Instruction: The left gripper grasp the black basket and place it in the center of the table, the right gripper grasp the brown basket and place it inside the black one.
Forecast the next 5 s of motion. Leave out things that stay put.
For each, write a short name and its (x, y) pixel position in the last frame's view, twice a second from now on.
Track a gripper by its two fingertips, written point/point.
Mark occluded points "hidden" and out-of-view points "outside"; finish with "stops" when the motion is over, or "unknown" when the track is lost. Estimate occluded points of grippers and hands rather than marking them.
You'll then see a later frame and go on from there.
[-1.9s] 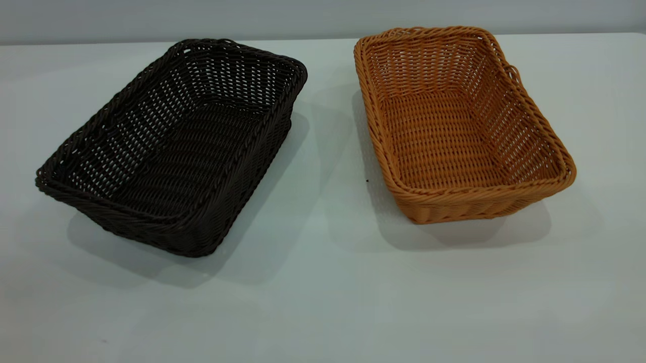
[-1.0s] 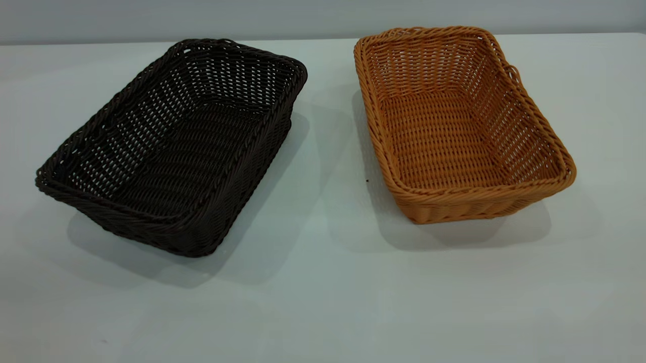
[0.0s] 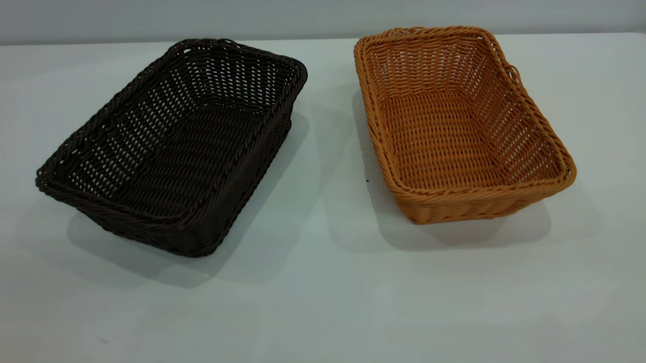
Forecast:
black wicker basket: (176, 147) (176, 147) (176, 147) (176, 147) (176, 147) (181, 135) (167, 102) (164, 94) (176, 101) (192, 110) (208, 120)
brown wicker basket: (457, 125) (457, 125) (457, 125) (457, 125) (457, 125) (457, 125) (457, 125) (457, 125) (470, 93) (487, 53) (503, 14)
robot's left gripper: outside outside outside (72, 66)/(117, 72) (129, 119)/(161, 128) (149, 112)/(154, 113) (135, 42)/(140, 44) (135, 38)/(140, 40) (135, 37)/(140, 40) (134, 36)/(139, 39) (188, 53)/(190, 58)
robot's right gripper: outside outside outside outside outside outside (531, 142)/(576, 186) (486, 176)/(515, 226) (465, 185)/(485, 222) (481, 198)/(484, 204) (545, 71)/(547, 77)

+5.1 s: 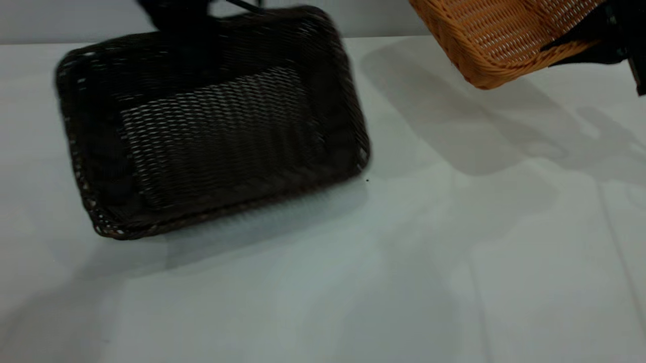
black wicker basket: (212, 122) (249, 137) (285, 151) (306, 160) (307, 163) (308, 164) (308, 164) (309, 167) (310, 167) (336, 170) (363, 174)
brown wicker basket: (507, 4) (505, 3) (504, 2) (476, 10) (417, 28) (360, 52) (312, 99) (312, 119) (318, 130) (341, 137) (368, 140)
robot's left gripper: (220, 59)/(222, 64) (308, 92)/(308, 98) (330, 95)/(329, 115) (337, 45)/(338, 85) outside outside outside outside outside stops
robot's right gripper: (546, 57)/(548, 63) (552, 46)/(554, 52) (554, 47)/(556, 52) (568, 50)/(570, 55) (574, 38)/(578, 43) (467, 89)/(473, 93) (424, 123)/(430, 126) (433, 141)/(439, 144) (430, 136)/(448, 143) (467, 144)/(499, 146) (482, 136)/(514, 133)

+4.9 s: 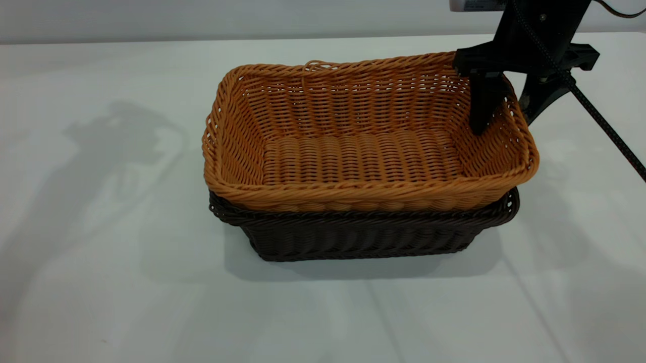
robot's right gripper: (482, 136)/(512, 134) (477, 63)/(519, 60) outside outside outside outside outside outside stops

